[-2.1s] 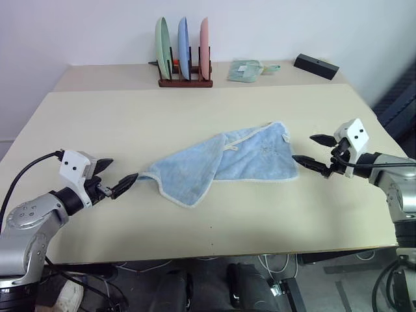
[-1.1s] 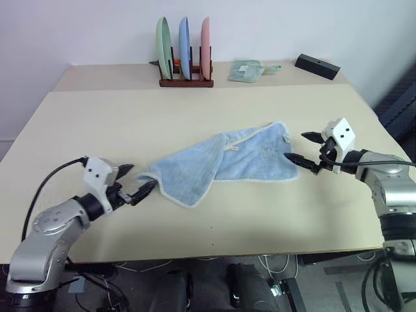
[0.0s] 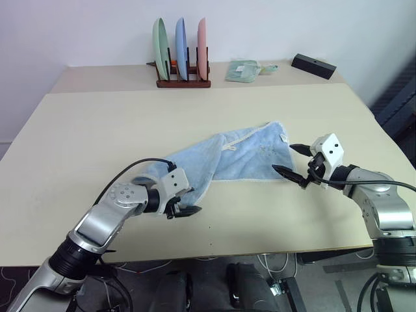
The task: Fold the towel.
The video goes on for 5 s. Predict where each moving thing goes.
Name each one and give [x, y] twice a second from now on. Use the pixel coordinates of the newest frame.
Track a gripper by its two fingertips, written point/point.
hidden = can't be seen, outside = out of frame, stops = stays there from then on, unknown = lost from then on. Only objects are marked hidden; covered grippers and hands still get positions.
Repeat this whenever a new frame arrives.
light blue towel: [224, 161] [220, 161] [216, 162] [215, 162] [212, 162] [212, 163] [213, 163] [213, 163] [213, 163] [211, 164] [207, 119]
left gripper: [194, 189]/[202, 209] [170, 190]/[172, 193] [154, 190]/[157, 192] [154, 193]/[157, 195] [153, 195]/[156, 197] [151, 194]/[154, 196] [149, 190]/[152, 192] [147, 186]/[150, 187] [150, 186]/[152, 187] [143, 183]/[145, 185] [120, 133]/[122, 135]
right gripper: [289, 146]/[272, 166] [282, 136]/[267, 159] [271, 121]/[261, 148] [273, 120]/[267, 147] [276, 123]/[273, 141] [272, 133]/[272, 138] [272, 138]/[272, 148] [272, 144]/[272, 158] [275, 140]/[276, 149] [276, 146]/[278, 150] [280, 102]/[281, 106]

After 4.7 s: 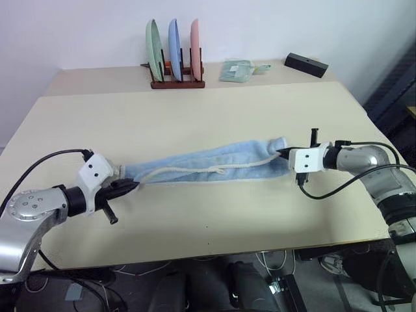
light blue towel: [209, 164] [205, 89] [201, 122] [203, 185] [202, 188] [200, 182] [198, 179] stops
left gripper: [137, 181]/[140, 183] [108, 101]/[111, 103] [112, 149]/[114, 151] [118, 226]/[121, 229] [114, 207]/[116, 209] [118, 181]/[121, 183] [107, 168]/[120, 177] [97, 160]/[120, 176] [131, 165]/[151, 188] [164, 170]/[179, 198] [172, 177]/[185, 206]
right gripper: [276, 151]/[278, 154] [283, 70]/[284, 74] [288, 119]/[288, 122] [301, 195]/[301, 200] [286, 172]/[287, 176] [270, 150]/[271, 153] [275, 135]/[274, 147] [289, 148]/[284, 172] [284, 174]/[274, 194] [279, 188]/[263, 194] [283, 179]/[276, 183]

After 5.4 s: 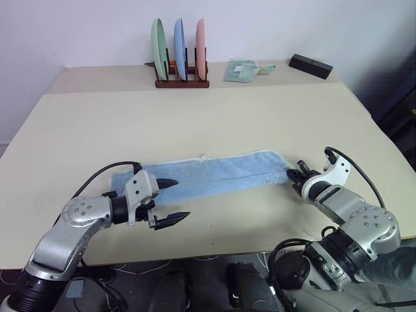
light blue towel: [200, 177] [221, 174] [208, 178] [204, 179] [203, 179] [203, 179] [204, 179] [204, 178] [203, 175] [190, 168] [198, 172]
left gripper: [179, 182]/[190, 213] [177, 177]/[189, 205] [176, 175]/[189, 203] [175, 175]/[188, 203] [165, 191]/[182, 211] [160, 206]/[179, 212] [158, 209]/[173, 203] [147, 187]/[150, 186] [143, 175]/[146, 175] [157, 154]/[160, 155] [211, 174]/[214, 176]
right gripper: [287, 171]/[287, 174] [293, 144]/[293, 147] [239, 162]/[239, 166] [219, 170]/[215, 184] [230, 165]/[226, 176] [236, 162]/[233, 170] [233, 158]/[227, 175] [228, 153]/[221, 176] [231, 158]/[224, 180] [259, 156]/[249, 174] [259, 157]/[248, 175]

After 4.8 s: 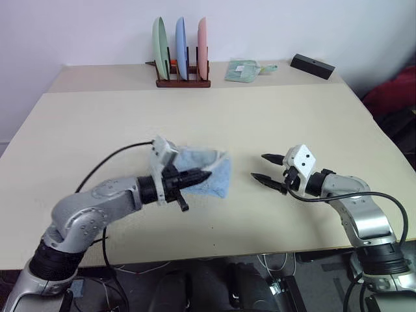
light blue towel: [197, 172] [199, 172] [198, 172] [200, 172] [199, 172] [199, 172] [199, 172] [198, 172] [240, 165] [313, 152] [344, 148]
left gripper: [209, 172]/[212, 174] [214, 178]/[216, 179] [201, 157]/[218, 165] [181, 167]/[182, 168] [181, 173]/[183, 174] [176, 170]/[178, 171] [174, 169]/[175, 171] [171, 169]/[173, 170] [179, 169]/[180, 170] [192, 169]/[194, 171] [197, 170]/[198, 171]
right gripper: [261, 155]/[251, 174] [255, 160]/[244, 177] [253, 156]/[242, 174] [208, 162]/[207, 165] [217, 167]/[214, 172] [221, 162]/[217, 170] [218, 165]/[216, 171] [215, 168]/[215, 171] [257, 168]/[258, 170] [326, 161]/[327, 164] [358, 153]/[358, 166]

